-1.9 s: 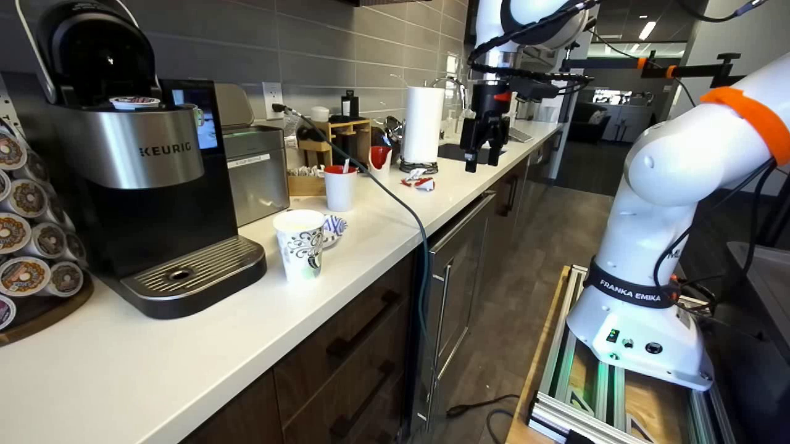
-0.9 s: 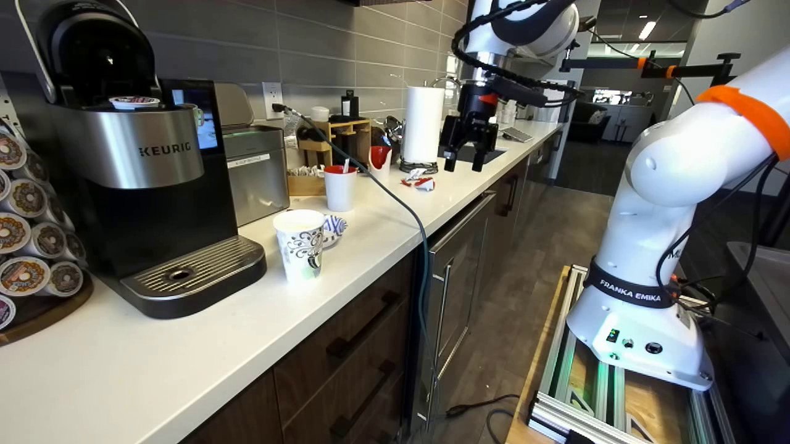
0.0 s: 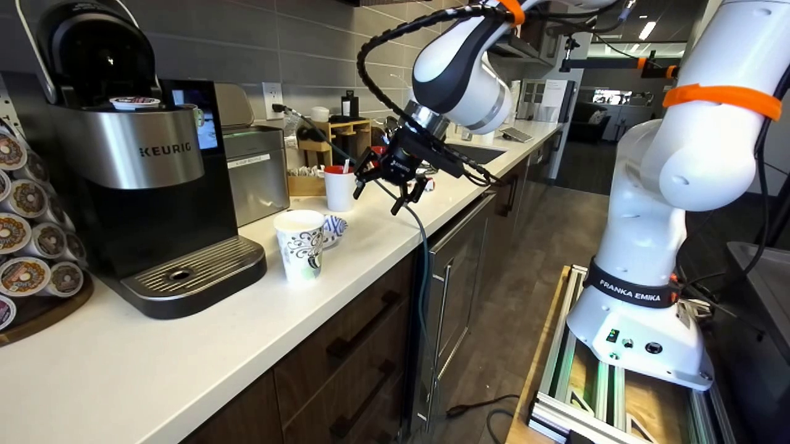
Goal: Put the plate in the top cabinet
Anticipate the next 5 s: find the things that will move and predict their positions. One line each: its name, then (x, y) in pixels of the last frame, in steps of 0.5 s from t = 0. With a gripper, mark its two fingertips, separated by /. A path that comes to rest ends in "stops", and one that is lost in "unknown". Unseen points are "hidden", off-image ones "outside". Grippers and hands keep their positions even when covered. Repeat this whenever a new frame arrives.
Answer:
gripper: (391, 213)/(357, 198) (384, 218)/(349, 204) (368, 208)/(335, 186) (367, 222)/(335, 203) (357, 227)/(326, 206) (345, 236)/(325, 221) (341, 235)/(325, 224) (352, 235)/(323, 215) (346, 229)/(323, 213) stops

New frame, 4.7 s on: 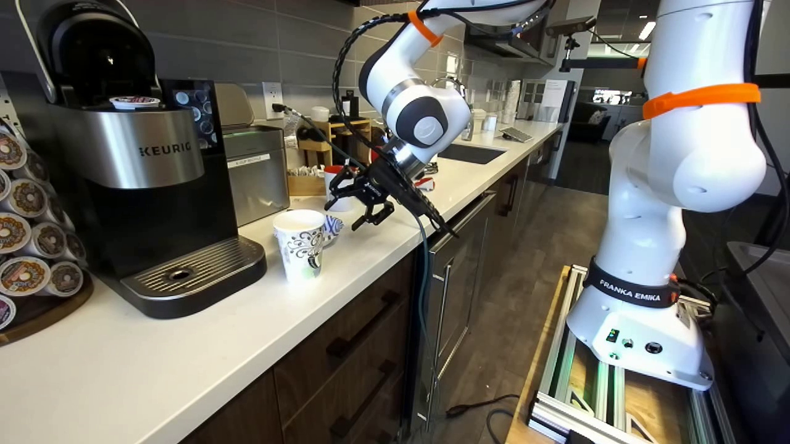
blue and white patterned paper plate: (309, 229) (308, 229) (306, 231) (300, 216) (293, 202) (309, 176) (328, 149) (348, 130) (361, 113) (374, 97) (396, 85)
gripper: (351, 228)/(326, 210) (349, 227)/(329, 212) (340, 228)/(329, 220) (334, 224)/(333, 224) (329, 202)/(328, 201) (335, 170)/(334, 169) (358, 152)/(357, 151) (375, 135)/(374, 135) (382, 94)/(381, 93) (400, 102)/(399, 101) (418, 86)/(418, 85)

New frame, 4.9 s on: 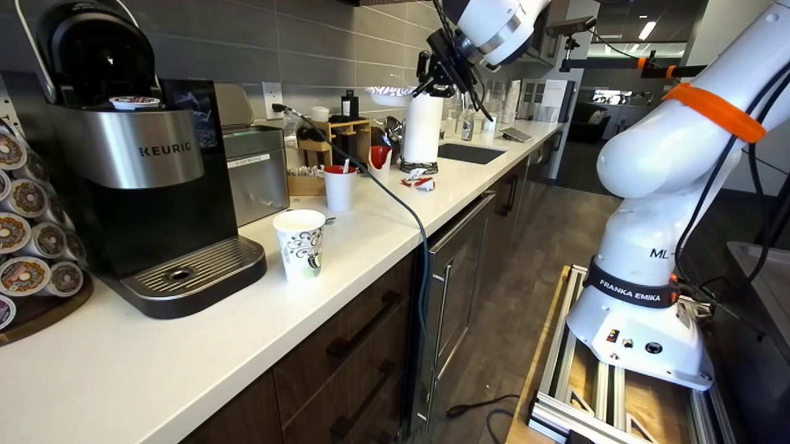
blue and white patterned paper plate: (393, 96) (413, 17) hidden hidden hidden hidden hidden hidden hidden hidden hidden
gripper: (416, 93)/(415, 92) (444, 13)/(443, 12) outside outside outside outside outside outside outside outside outside

